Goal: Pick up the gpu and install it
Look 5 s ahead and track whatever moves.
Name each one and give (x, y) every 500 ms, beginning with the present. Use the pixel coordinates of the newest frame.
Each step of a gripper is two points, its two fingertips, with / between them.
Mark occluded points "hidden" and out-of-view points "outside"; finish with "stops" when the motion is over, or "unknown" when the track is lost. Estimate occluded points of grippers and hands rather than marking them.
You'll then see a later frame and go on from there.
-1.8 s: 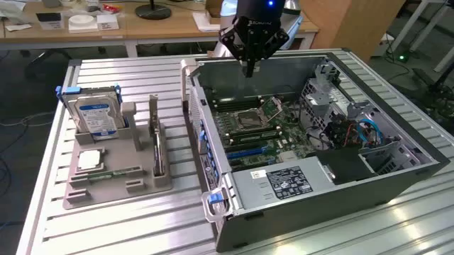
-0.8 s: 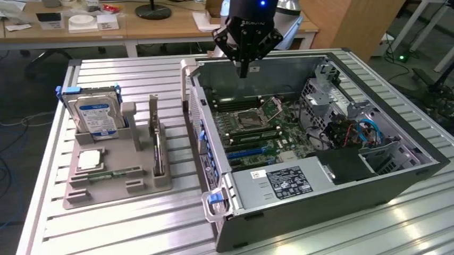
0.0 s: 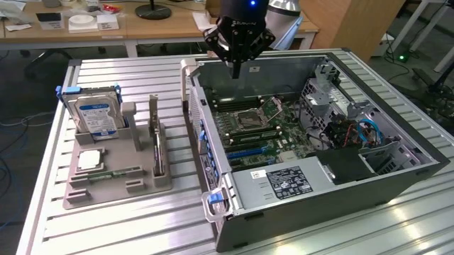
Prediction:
gripper: (234, 77)/(233, 77) (230, 77)/(229, 77) (225, 77)/(225, 78) (221, 78)/(221, 78) (216, 78)/(216, 78) (211, 79)/(211, 79) (206, 79)/(206, 79) (201, 80)/(201, 80) (196, 80)/(196, 80) (191, 81)/(191, 81) (185, 81)/(185, 81)

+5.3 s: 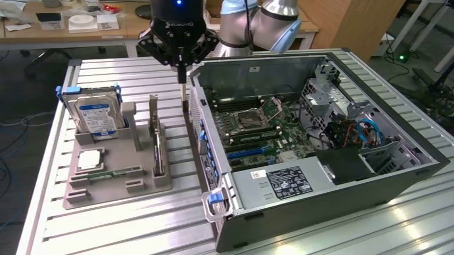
gripper: (182, 82)/(182, 82) (176, 82)/(176, 82) (171, 83)/(170, 83) (165, 83)/(165, 83) (159, 84)/(159, 84) (153, 84)/(152, 84) (148, 85)/(147, 85) (147, 85)/(147, 85) (147, 85)/(147, 85) (147, 85)/(147, 85) (153, 85)/(142, 85)

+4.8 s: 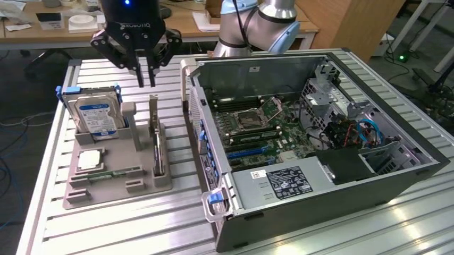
gripper: (149, 85)/(145, 85) (156, 84)/(138, 85) (161, 83)/(132, 85) (161, 84)/(129, 86) (160, 88)/(128, 91) (160, 93)/(129, 95) (161, 96)/(129, 100) (162, 99)/(131, 103) (163, 103)/(132, 106) (163, 106)/(133, 110) (164, 109)/(134, 113)

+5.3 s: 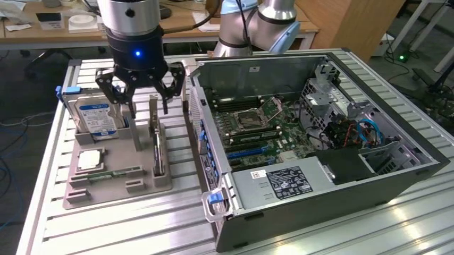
gripper: (164, 111)/(135, 115) (164, 115)/(136, 119) (165, 118)/(137, 121) (165, 120)/(137, 125) (165, 123)/(138, 128) (165, 125)/(139, 130) (166, 128)/(139, 133) (166, 131)/(140, 136) (166, 134)/(140, 139) (167, 137)/(141, 141) (167, 139)/(142, 144)

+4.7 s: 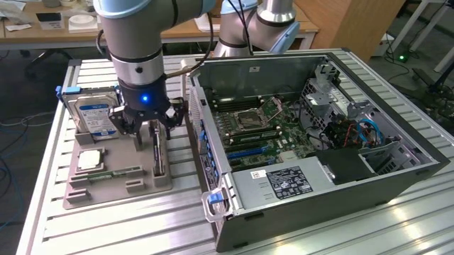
gripper: (167, 138)/(141, 142) (167, 140)/(142, 145) (168, 143)/(143, 147) (168, 146)/(143, 149) (168, 146)/(143, 150) (168, 148)/(144, 151) (169, 148)/(144, 152) (167, 149)/(146, 152) (164, 150)/(149, 152) (163, 150)/(151, 152) (161, 150)/(153, 151)

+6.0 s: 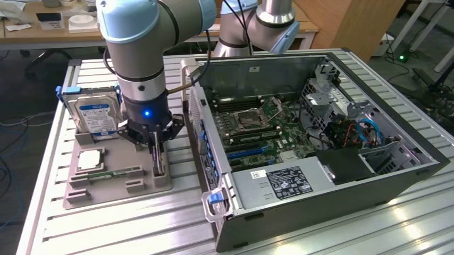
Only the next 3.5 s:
graphics card with metal bracket: (156, 142) (156, 141) (155, 139) (154, 134) (153, 129) (152, 123) (150, 115) (149, 107)
gripper: (161, 150)/(153, 151) (161, 150)/(153, 151) (160, 147)/(152, 148) (159, 142)/(151, 144) (159, 138)/(150, 139) (158, 132)/(149, 133) (157, 125)/(148, 126) (156, 118)/(146, 119)

